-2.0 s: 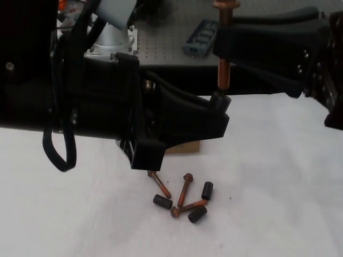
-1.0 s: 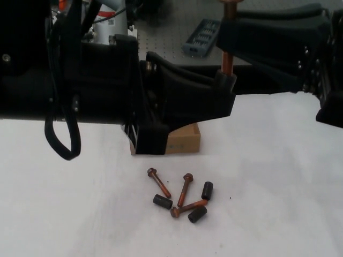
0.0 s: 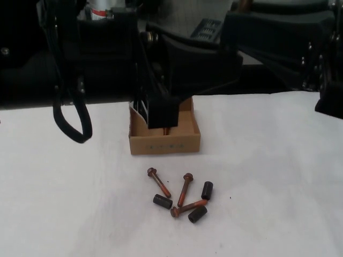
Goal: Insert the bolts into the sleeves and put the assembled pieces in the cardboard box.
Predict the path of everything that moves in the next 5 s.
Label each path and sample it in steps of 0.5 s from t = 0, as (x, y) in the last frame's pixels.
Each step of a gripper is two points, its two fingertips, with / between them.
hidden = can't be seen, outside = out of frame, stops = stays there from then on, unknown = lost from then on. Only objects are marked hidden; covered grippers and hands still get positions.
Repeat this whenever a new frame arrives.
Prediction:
cardboard box: (165, 125) (165, 125) (165, 125) (165, 125) (165, 125) (165, 125) (165, 125) (165, 125) (165, 125) (154, 127) (152, 128)
copper bolt: (238, 26) (227, 33) (221, 50) (195, 69) (170, 87) (151, 101) (157, 111) (154, 123) (154, 126) (151, 128) hidden
black sleeve: (229, 58) (224, 50) (221, 49) hidden hidden hidden hidden (152, 124) (154, 124) (150, 125) hidden
robot's left gripper: outside/(248, 3) outside outside (167, 30)/(178, 32) (179, 54)/(188, 53) (157, 74)/(164, 71) (168, 87)/(175, 83) (162, 96)/(171, 91) (164, 92)/(179, 83) (145, 115)/(161, 105) (152, 99)/(170, 87)
robot's right gripper: (231, 24)/(236, 18) (228, 30)/(238, 18) (228, 36)/(238, 24) (318, 55)/(320, 54) outside outside outside outside stops

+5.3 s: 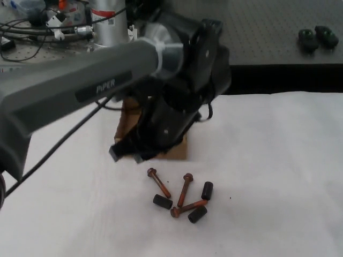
copper bolt: (159, 183) (159, 183) (159, 183) (159, 183) (159, 183) (161, 183) (170, 162) (158, 135) (129, 134) (93, 181) (69, 222)
black sleeve: (163, 202) (163, 202) (163, 202) (163, 202) (163, 202) (161, 206) (159, 209) stops
robot's left gripper: (163, 137)/(175, 129) (173, 178)/(185, 170) (177, 149)/(189, 141) (157, 143)/(169, 135) (165, 163)/(176, 154) (171, 163)/(175, 161) (190, 148)/(193, 145) (175, 83)/(180, 82) (148, 88)/(153, 88) (103, 115)/(108, 117) (69, 161)/(73, 164)
robot's right gripper: outside outside outside outside outside outside outside (318, 164)/(319, 162) (246, 163)/(247, 162) (171, 196)/(177, 186) (151, 207)/(158, 194)

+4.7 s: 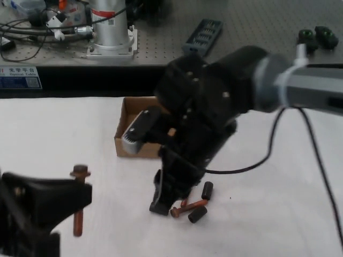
copper bolt: (79, 200) (70, 224) (72, 227) (85, 218) (118, 197) (151, 176) (169, 145) (173, 147) (173, 148) stops
black sleeve: (159, 209) (159, 209) (159, 209) (162, 213) (170, 225) (178, 236) (174, 228) (174, 200) (175, 192) (175, 188) (176, 177)
robot's left gripper: (82, 136)/(87, 138) (70, 167)/(74, 170) (71, 169)/(75, 173) (69, 166)/(73, 170) (90, 156)/(94, 161) (158, 132)/(160, 137) (170, 100)/(172, 106) (172, 107)/(174, 113) (173, 109)/(174, 116) (173, 109)/(174, 115) (173, 112)/(175, 118)
robot's right gripper: (161, 205)/(168, 192) (156, 217)/(162, 204) (156, 213)/(160, 205) (148, 218)/(151, 213) (161, 227)/(165, 221) (181, 241)/(186, 234) (175, 232)/(179, 223) (181, 200)/(186, 194) (165, 196)/(170, 190) (178, 193)/(182, 187) (179, 174)/(184, 168)

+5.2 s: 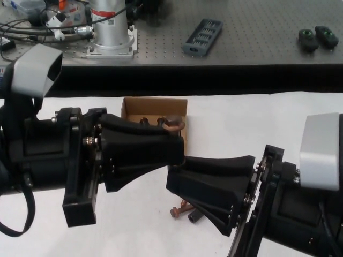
black sleeve: (161, 125) (161, 125) (161, 125) (161, 125) (161, 125) (159, 125) (156, 125) stops
copper bolt: (174, 151) (190, 132) (207, 113) (198, 105) (173, 104) (165, 110) (168, 121) (171, 129) stops
black sleeve: (176, 172) (191, 144) (207, 115) (198, 103) (173, 100) (164, 106) (168, 118) (171, 127) stops
robot's left gripper: (174, 113)/(175, 119) (167, 93)/(174, 110) (154, 77)/(156, 78) (99, 83)/(99, 83) (70, 106)/(70, 106) (74, 119)/(81, 123) (75, 120)/(82, 124) (75, 121)/(82, 125) (79, 140)/(88, 145) stops
robot's right gripper: (180, 169)/(185, 163) (189, 154)/(195, 149) (220, 104)/(226, 103) (182, 93)/(187, 93) (160, 94)/(165, 94) (164, 105)/(169, 105) (162, 123)/(170, 123) (155, 111)/(166, 111) (180, 101)/(191, 97) (187, 171)/(201, 167) (172, 167)/(187, 169)

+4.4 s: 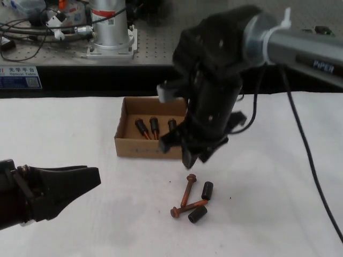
copper bolt: (188, 190) (188, 190) (188, 190) (187, 190) (186, 190) (190, 177) (227, 125) (342, 142) hidden hidden hidden
robot's left gripper: (79, 140)/(88, 145) (80, 141)/(87, 145) (80, 141)/(87, 144) (81, 146)/(88, 149) (81, 148)/(89, 151) (83, 149)/(90, 153) (112, 145)/(126, 155) (188, 146)/(201, 155) (216, 172)/(228, 184) (217, 181)/(228, 192) (218, 188)/(228, 200)
robot's right gripper: (188, 166)/(201, 161) (173, 167)/(187, 166) (187, 181)/(201, 182) (179, 179)/(192, 182) (180, 188)/(191, 190) (186, 172)/(189, 172) (221, 115)/(225, 114) outside outside outside outside

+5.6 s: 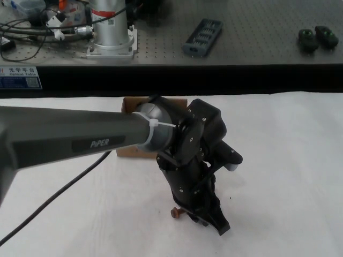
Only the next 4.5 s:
copper bolt: hidden hidden hidden hidden (323, 124) (277, 112) (216, 124) (192, 149) (187, 155) (187, 155)
black sleeve: (198, 214) (202, 214) (199, 206) (199, 181) (191, 158) (177, 164) (180, 193) (183, 203) (184, 198) (183, 192)
robot's left gripper: (223, 188)/(231, 197) (226, 185)/(232, 193) (223, 191)/(228, 198) (223, 164)/(230, 169) (195, 119)/(203, 124) (174, 128)/(181, 135) (174, 177)/(178, 190) (177, 186)/(180, 202) (175, 181)/(178, 198) (169, 163)/(173, 178)
robot's right gripper: outside outside outside outside outside (273, 88)/(274, 86) (217, 109)/(217, 107) (188, 138)/(188, 135) (186, 143)/(186, 140) (186, 146)/(186, 137)

